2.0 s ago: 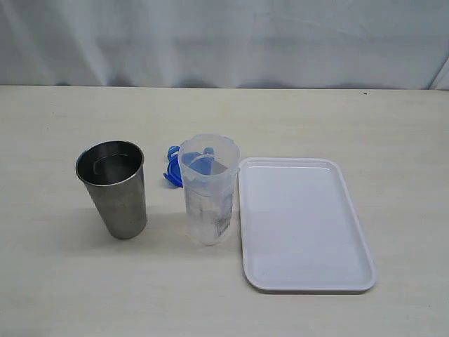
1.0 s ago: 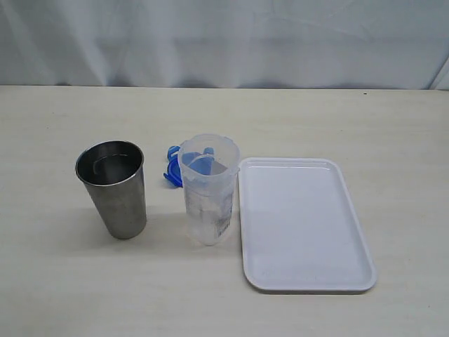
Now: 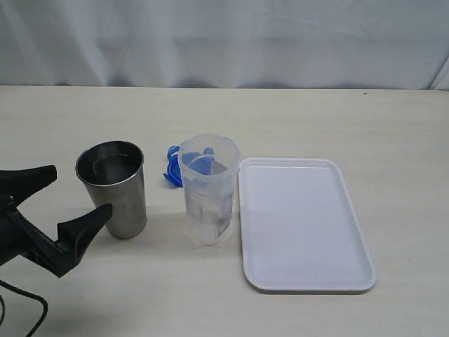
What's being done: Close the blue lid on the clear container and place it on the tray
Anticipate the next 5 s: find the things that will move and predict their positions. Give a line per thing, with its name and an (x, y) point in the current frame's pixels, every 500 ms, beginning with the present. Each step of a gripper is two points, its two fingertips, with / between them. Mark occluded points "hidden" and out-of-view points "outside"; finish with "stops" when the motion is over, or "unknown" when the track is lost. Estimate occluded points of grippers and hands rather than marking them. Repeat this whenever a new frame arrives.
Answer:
stainless steel cup: (114, 188) (114, 188) (114, 188) (114, 188) (114, 188) (114, 187) (114, 173) (115, 130) (144, 95) (164, 86) (173, 91)
robot's left gripper: (58, 170)/(111, 206) (96, 176)/(137, 213) (108, 165)/(146, 200) (112, 164)/(149, 199) (115, 167)/(151, 202) (120, 171)/(146, 198) (121, 159)/(147, 187) (123, 117)/(150, 144) (148, 77)/(176, 103) (180, 65)/(206, 99) (184, 78)/(204, 120)

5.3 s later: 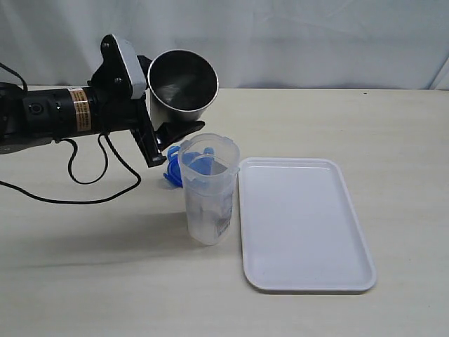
stainless steel cup: (178, 94) (180, 95) (181, 95) (181, 95) (182, 95) (178, 94) (162, 88) (139, 71) (105, 78) (79, 93) (79, 93)
robot's left gripper: (185, 77)/(203, 122) (186, 74)/(201, 123) (187, 74)/(200, 124) (187, 72)/(199, 124) (188, 72)/(198, 124) (188, 71)/(198, 123) (185, 73)/(201, 121) (145, 62)/(179, 79) (83, 77)/(116, 83) (75, 86)/(107, 91) (73, 85)/(109, 91)

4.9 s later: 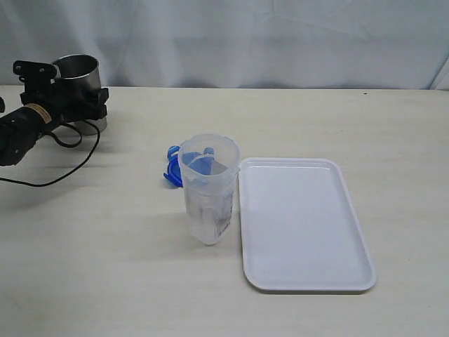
robot's left gripper: (74, 86)/(107, 91) (71, 89)/(110, 96) (72, 106)/(110, 112) (56, 107)/(98, 111) (77, 124)/(79, 125) (150, 159)/(156, 163) (165, 144)/(178, 150) (168, 144)/(182, 151) (173, 143)/(186, 149) (170, 151)/(183, 158) (178, 152)/(182, 153)

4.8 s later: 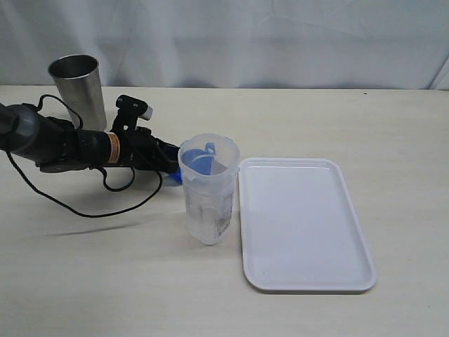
blue plastic lid: (191, 166) (188, 165) (163, 177) (137, 193) (131, 202) (133, 203) (135, 204) (133, 208) stops
robot's left gripper: (177, 152)/(181, 154) (173, 151)/(176, 153) (150, 164)/(153, 166) (110, 184)/(114, 185) (103, 191)/(117, 196) (108, 180)/(124, 185) (114, 182)/(117, 184) (115, 184)/(115, 184) (102, 178)/(102, 178) (107, 169)/(129, 174) (120, 179)/(134, 185)

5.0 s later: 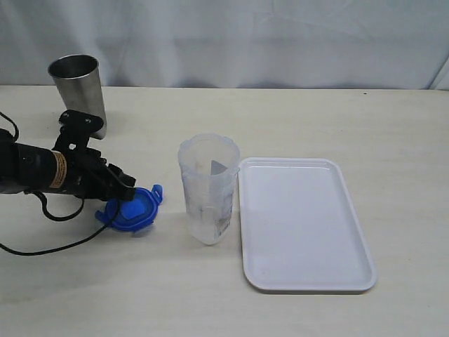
blue plastic lid: (131, 209) (131, 209) (131, 209) (137, 212) (149, 205) (140, 200) (124, 121) (143, 78) (159, 79) (172, 80) (166, 82)
robot's left gripper: (120, 179)/(134, 185) (110, 173)/(127, 181) (116, 183)/(138, 191) (130, 185)/(142, 189) (135, 187)/(136, 187) (122, 182)/(124, 183) (110, 97)/(112, 98) (132, 53)/(134, 54) (154, 48)/(156, 50) (176, 62)/(177, 64) (171, 78)/(171, 81)

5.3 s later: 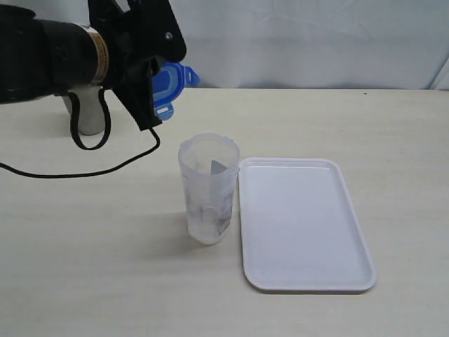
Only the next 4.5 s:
blue plastic lid: (163, 84) (167, 79) (170, 75) (189, 87) (202, 95) (194, 112) (196, 114) (200, 117) (196, 116) (188, 111)
robot's left gripper: (162, 56)/(163, 58) (204, 54)/(204, 57) (164, 20)/(165, 23) (170, 61)/(171, 63) (202, 72)/(202, 74) (186, 86)/(187, 88) (188, 89)/(188, 92) (195, 94)/(196, 96) (201, 98)/(201, 100) (190, 82)/(191, 85)

